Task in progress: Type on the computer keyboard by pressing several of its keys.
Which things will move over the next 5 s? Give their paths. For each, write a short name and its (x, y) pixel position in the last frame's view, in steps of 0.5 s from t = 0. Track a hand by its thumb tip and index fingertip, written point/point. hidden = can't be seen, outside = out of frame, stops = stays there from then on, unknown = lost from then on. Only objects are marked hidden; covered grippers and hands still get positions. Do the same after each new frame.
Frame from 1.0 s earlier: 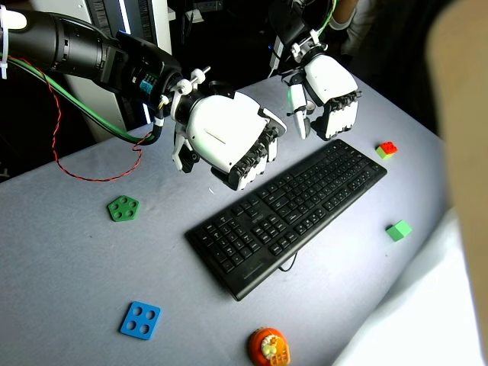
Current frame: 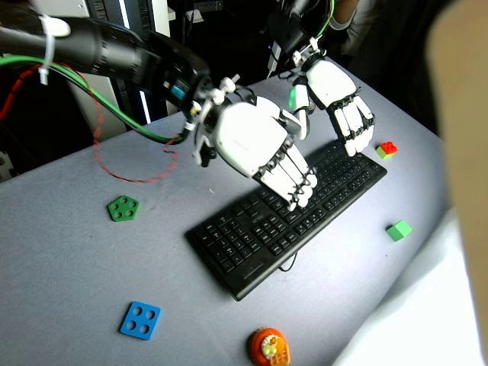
left white robot hand: (301, 136)/(314, 184) (308, 144)/(319, 188) (314, 152)/(323, 191) (313, 156)/(319, 192) (312, 156)/(317, 190) (316, 154)/(319, 191) (320, 153)/(322, 193) (325, 151)/(324, 195) (308, 146)/(308, 192) (287, 141)/(288, 188) (274, 137)/(276, 185)
right white robot hand: (303, 137)/(352, 155) (299, 145)/(342, 165) (295, 152)/(333, 176) (293, 155)/(327, 179) (293, 156)/(325, 179) (296, 155)/(331, 178) (301, 155)/(338, 177) (306, 154)/(345, 176) (308, 158)/(349, 177) (309, 164)/(352, 178) (309, 166)/(354, 180)

